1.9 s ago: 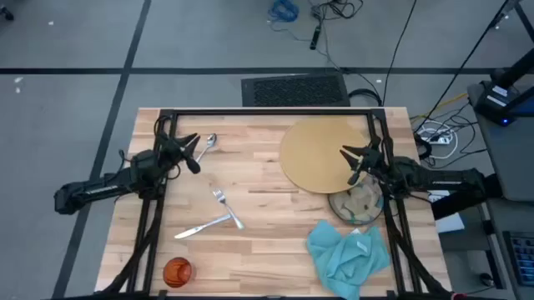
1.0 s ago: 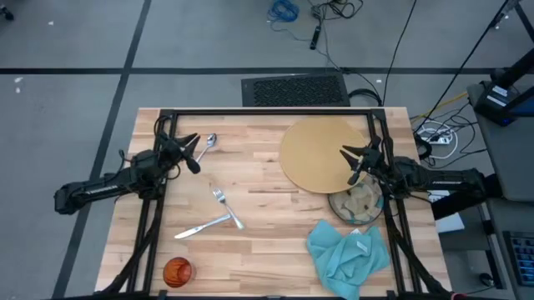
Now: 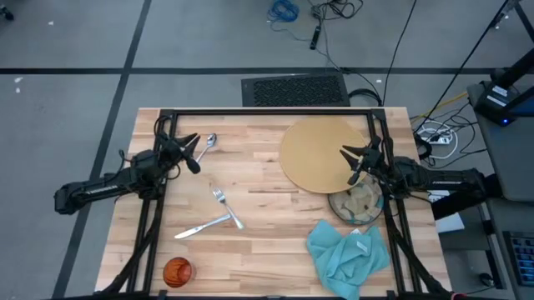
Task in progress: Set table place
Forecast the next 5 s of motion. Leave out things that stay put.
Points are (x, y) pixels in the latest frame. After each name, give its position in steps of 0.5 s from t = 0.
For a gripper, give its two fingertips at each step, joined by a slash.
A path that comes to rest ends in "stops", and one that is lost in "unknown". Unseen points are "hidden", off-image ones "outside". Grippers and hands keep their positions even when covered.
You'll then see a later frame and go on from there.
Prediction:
robot's left gripper: (200, 135)/(202, 137) (200, 135)/(202, 137) (200, 135)/(202, 137) (200, 135)/(202, 137) (200, 135)/(202, 137) (200, 135)/(202, 137) (200, 135)/(202, 137) (200, 135)/(202, 137) (202, 137)/(203, 139) (201, 137)/(203, 139) (196, 119)/(198, 122)
robot's right gripper: (340, 150)/(342, 146) (340, 150)/(342, 146) (340, 150)/(342, 146) (340, 150)/(342, 146) (340, 150)/(342, 146) (340, 150)/(342, 146) (340, 148)/(343, 145) (344, 143)/(346, 140) (340, 148)/(342, 145) (339, 150)/(341, 147) (362, 123)/(365, 118)

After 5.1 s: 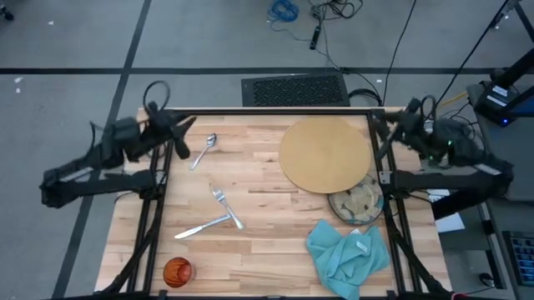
teal cloth napkin: (347, 258) (347, 258) (347, 258) (347, 258) (347, 258) (347, 258) (347, 258) (347, 256) (337, 237) (283, 191) (254, 156)
robot's left gripper: (197, 112)/(200, 116) (207, 83)/(212, 91) (196, 122)/(199, 129) (197, 141)/(199, 147) (208, 151)/(210, 157) (216, 157)/(218, 164) (221, 158)/(223, 165) (220, 157)/(222, 164) (217, 157)/(219, 164) (216, 161)/(218, 168) (217, 165)/(219, 172)
robot's right gripper: (364, 116)/(368, 111) (362, 93)/(368, 84) (355, 151)/(357, 144) (342, 203)/(343, 196) (342, 253)/(340, 246) (337, 265)/(334, 257) (335, 263)/(335, 263) (324, 233)/(324, 233) (295, 186)/(295, 186) (257, 135)/(257, 135) (236, 89)/(236, 89)

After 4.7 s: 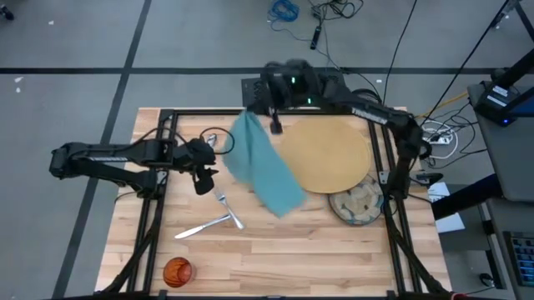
teal cloth napkin: (261, 164) (247, 149) (245, 140) stops
round tan placemat: (325, 154) (325, 154) (325, 154) (325, 154) (325, 154) (325, 154) (323, 156) (309, 167) (289, 200) (284, 222) (283, 229)
robot's left gripper: (216, 165)/(218, 171) (219, 165)/(221, 171) (219, 164)/(221, 170) (219, 161)/(221, 168) (224, 159)/(226, 166) (224, 159)/(226, 165) (224, 159)/(226, 166) (224, 158)/(227, 165) (224, 157)/(226, 164) (223, 156)/(226, 163) (214, 177)/(214, 184)
robot's right gripper: (245, 107)/(245, 107) (233, 96)/(233, 96) (258, 111)/(259, 100) (297, 174)/(296, 167) (314, 202)/(313, 194) (318, 195)/(319, 187) (318, 189)/(318, 185) (299, 199)/(299, 199) (291, 245)/(291, 245) (293, 269)/(292, 266) (290, 284)/(286, 274)

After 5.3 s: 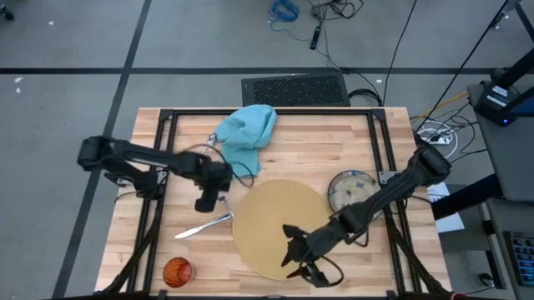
silver fork: (228, 208) hidden hidden hidden hidden (209, 166) hidden (206, 152) stops
robot's left gripper: (218, 191)/(216, 198) (228, 197)/(225, 204) (230, 202)/(227, 209) (226, 197)/(226, 197) (209, 172)/(209, 172) (203, 159)/(204, 160) (200, 159)/(203, 165) (190, 191)/(192, 198) (197, 212)/(199, 219) (202, 223)/(203, 230) (209, 219)/(209, 219)
robot's right gripper: (287, 276)/(282, 266) (292, 267)/(288, 256) (291, 267)/(287, 257) (291, 267)/(287, 256) (292, 268)/(288, 258) (293, 269)/(289, 258) (294, 265)/(290, 255) (280, 236)/(278, 227) (267, 228)/(264, 220) (258, 230)/(254, 221) (259, 233)/(256, 225)

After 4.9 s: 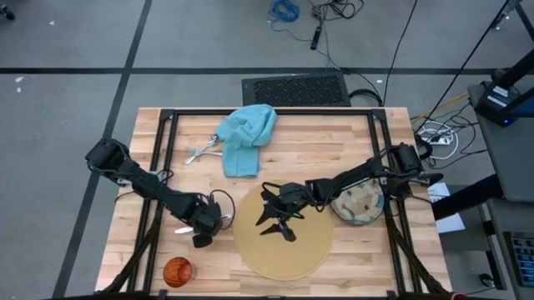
silver table knife: (204, 224) (211, 207) (214, 201) (214, 200) (215, 200) (216, 200) (225, 191) (241, 182) (262, 173) (275, 164) (277, 162)
robot's left gripper: (206, 219)/(207, 222) (214, 205)/(214, 205) (216, 190)/(216, 190) (216, 199)/(217, 199) (216, 197)/(217, 202) (218, 198)/(218, 203) (229, 191)/(229, 191) (243, 181)/(243, 181) (268, 171)/(268, 171) (287, 158)/(287, 158) (269, 133)/(269, 133)
robot's right gripper: (259, 233)/(256, 225) (260, 234)/(256, 226) (263, 236)/(260, 228) (264, 239)/(261, 231) (265, 241)/(261, 233) (266, 248)/(262, 239) (280, 252)/(276, 242) (283, 256)/(280, 245) (285, 258)/(281, 248) (287, 257)/(284, 246) (292, 218)/(293, 208)

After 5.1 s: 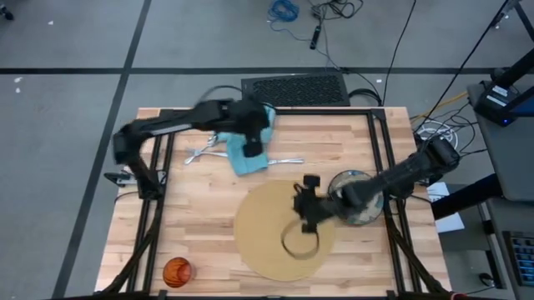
silver table knife: (277, 162) (277, 162) (277, 162) (277, 162) (278, 160) (285, 155) (304, 154) (318, 152) stops
robot's left gripper: (259, 127)/(259, 127) (198, 139)/(198, 139) (193, 154)/(193, 154) (193, 159)/(193, 159) (193, 159)/(193, 159) (193, 159)/(193, 159) (193, 160)/(193, 160) (195, 160)/(195, 160) (198, 161)/(198, 161) (199, 161)/(199, 161) (203, 162)/(203, 162)
robot's right gripper: (291, 206)/(292, 197) (289, 176)/(290, 168) (286, 165)/(287, 158) (286, 163)/(287, 156) (290, 164)/(290, 161) (300, 163)/(300, 162) (318, 163)/(318, 162) (328, 158)/(329, 158) (324, 155)/(329, 151) (330, 160)/(334, 154) (331, 191)/(334, 185)

